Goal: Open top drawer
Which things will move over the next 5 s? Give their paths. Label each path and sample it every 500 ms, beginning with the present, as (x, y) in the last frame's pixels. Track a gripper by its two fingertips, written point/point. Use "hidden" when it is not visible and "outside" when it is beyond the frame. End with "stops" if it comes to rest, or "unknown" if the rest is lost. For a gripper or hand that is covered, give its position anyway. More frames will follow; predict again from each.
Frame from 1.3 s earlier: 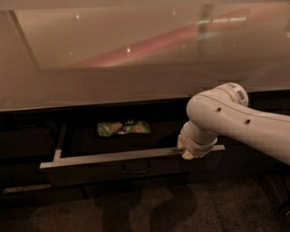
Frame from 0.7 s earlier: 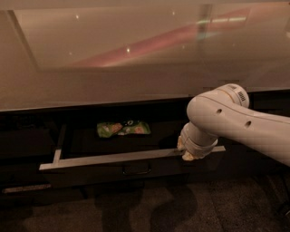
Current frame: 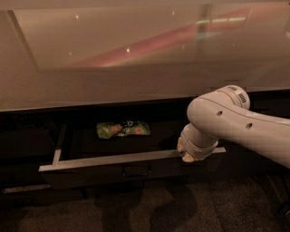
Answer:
white robot gripper: (179, 150)/(185, 161) (183, 150)/(188, 158) (186, 148)/(191, 154) (186, 146)/(191, 152) (189, 133)/(193, 139) (191, 136)/(196, 141) (194, 139)/(198, 144) (193, 141)/(197, 146) (192, 143)/(195, 148) (183, 148)/(186, 152) (179, 151)/(183, 155)

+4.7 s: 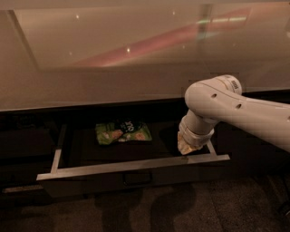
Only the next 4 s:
dark drawer with metal handle: (133, 144) (133, 144) (133, 145) (134, 148) (135, 156) (135, 162) (136, 168) (137, 175) (139, 182)
green snack bag: (123, 130) (123, 130) (123, 130) (123, 133) (124, 141) (124, 147) (124, 153) (125, 160) (126, 168)
white robot gripper: (179, 150)/(183, 154) (179, 151)/(183, 156) (179, 153)/(182, 157) (177, 157)/(181, 162) (174, 166)/(178, 171) (171, 171)/(176, 177) (168, 166)/(181, 182) (164, 159)/(189, 189) (160, 151)/(196, 197)

